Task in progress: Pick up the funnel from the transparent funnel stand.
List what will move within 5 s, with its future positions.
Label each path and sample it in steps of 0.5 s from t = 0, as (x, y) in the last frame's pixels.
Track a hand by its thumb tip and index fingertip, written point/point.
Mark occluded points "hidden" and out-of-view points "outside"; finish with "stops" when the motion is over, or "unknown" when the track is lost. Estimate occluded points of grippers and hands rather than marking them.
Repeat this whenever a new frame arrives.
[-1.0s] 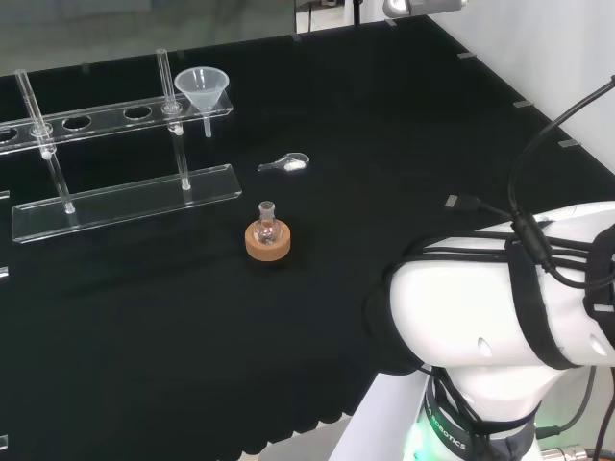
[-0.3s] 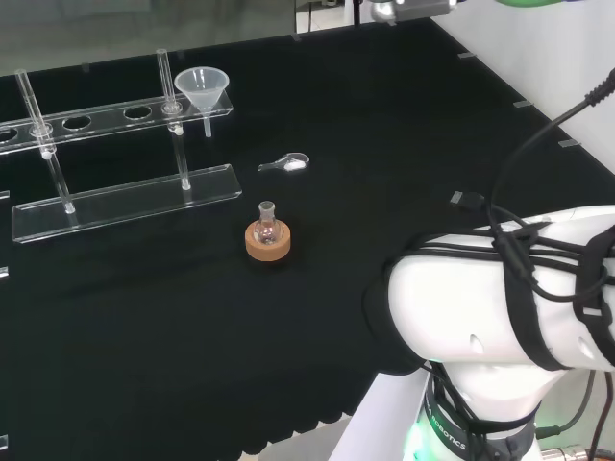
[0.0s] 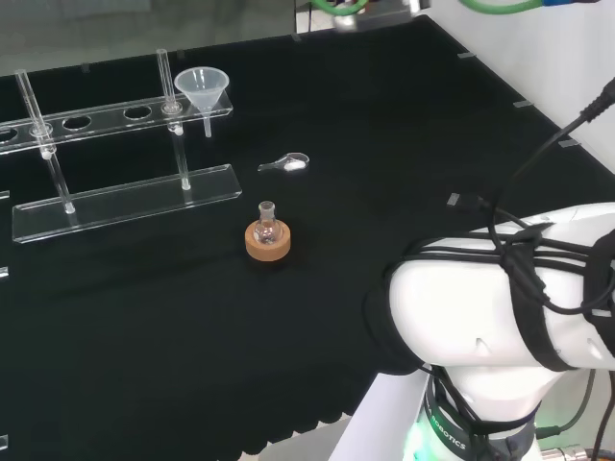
robot hand: outside outside outside (205, 28)/(213, 0) (194, 42)/(202, 4) (189, 48)/(196, 13) (185, 66)/(195, 30) (186, 75)/(195, 32) (185, 89)/(195, 35) (173, 97)/(188, 42) (176, 102)/(186, 48)

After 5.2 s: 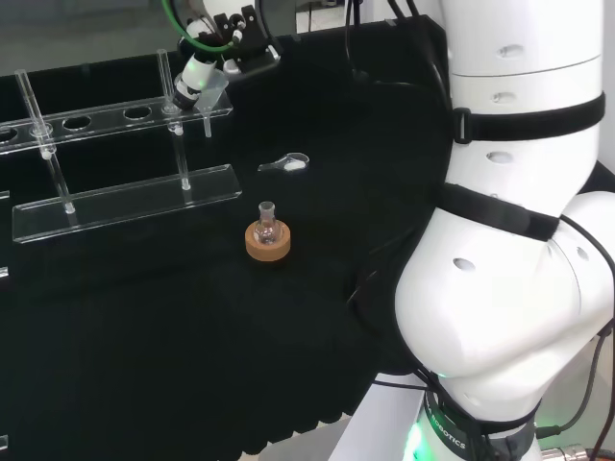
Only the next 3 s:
translucent plastic funnel: (203, 92) (203, 92) (203, 93) (203, 94) (203, 93) (202, 89) (207, 67)
robot hand: (182, 104)/(186, 51) (194, 109)/(197, 59) (197, 112)/(201, 63) (197, 105)/(207, 65) (193, 103)/(204, 64) (185, 94)/(200, 60) (191, 77)/(207, 40)

